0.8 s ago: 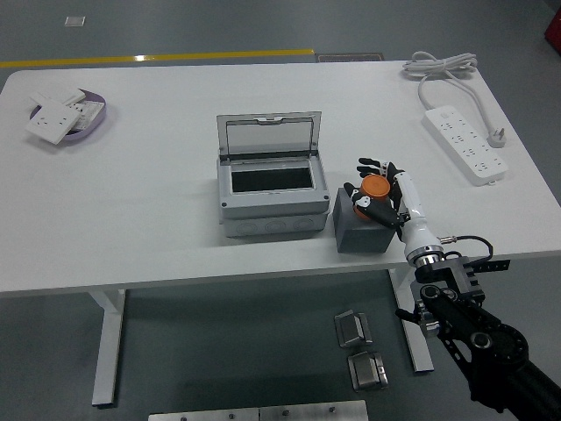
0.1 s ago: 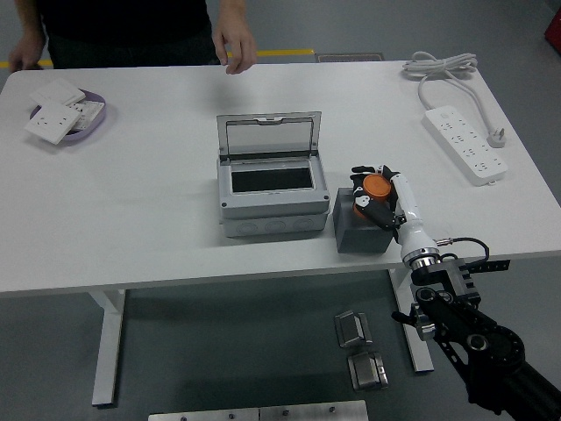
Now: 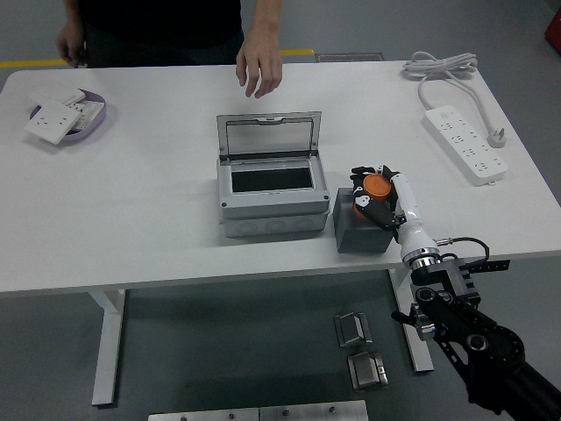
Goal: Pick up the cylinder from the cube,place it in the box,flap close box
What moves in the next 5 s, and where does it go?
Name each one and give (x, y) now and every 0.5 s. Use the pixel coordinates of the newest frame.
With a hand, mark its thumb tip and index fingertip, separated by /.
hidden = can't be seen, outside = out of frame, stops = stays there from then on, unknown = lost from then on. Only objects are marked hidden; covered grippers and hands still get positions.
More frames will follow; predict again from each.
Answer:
orange cylinder: (372, 196) (358, 156) (273, 150) (275, 161) (276, 168) (275, 169) (276, 174) (270, 180) (260, 181) stops
white and black robot hand: (356, 189)/(352, 170) (338, 155)/(333, 137) (248, 158)/(240, 144) (254, 172)/(246, 157) (257, 179)/(247, 161) (255, 180)/(244, 157) (252, 183)/(242, 158) (228, 171)/(226, 140) (231, 122)/(237, 91) (271, 118)/(279, 93) (281, 135)/(288, 111)
human hand on the left: (77, 63)/(70, 67) (160, 42)/(153, 46) stops
human hand on the right: (242, 84)/(248, 96) (250, 123)/(259, 146) (248, 114)/(258, 138) (247, 112)/(257, 139) (247, 111)/(257, 141) (247, 111)/(257, 142) (247, 111)/(257, 142) (248, 111)/(258, 144) (247, 111)/(259, 146) (248, 111)/(259, 146) (248, 111)/(256, 138)

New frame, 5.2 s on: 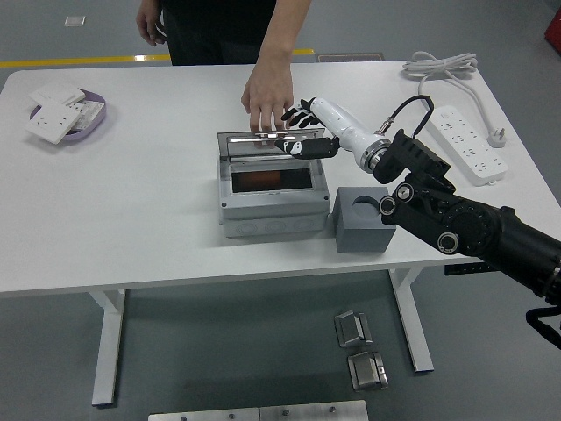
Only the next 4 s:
white and black robot hand: (276, 143)/(282, 118) (254, 173)/(258, 145) (257, 187)/(249, 157) (270, 169)/(273, 142) (363, 140)/(366, 105) (432, 124)/(440, 95) (452, 118)/(466, 99) (464, 115)/(482, 95) (474, 111)/(493, 91)
human hand on the left: (162, 41)/(154, 46) (165, 33)/(160, 39) (128, 26)/(129, 32) (4, 19)/(4, 24) outside outside outside outside outside
human hand on the right: (248, 111)/(255, 132) (249, 119)/(256, 143) (245, 122)/(254, 145) (161, 79)/(180, 86) outside outside outside outside outside

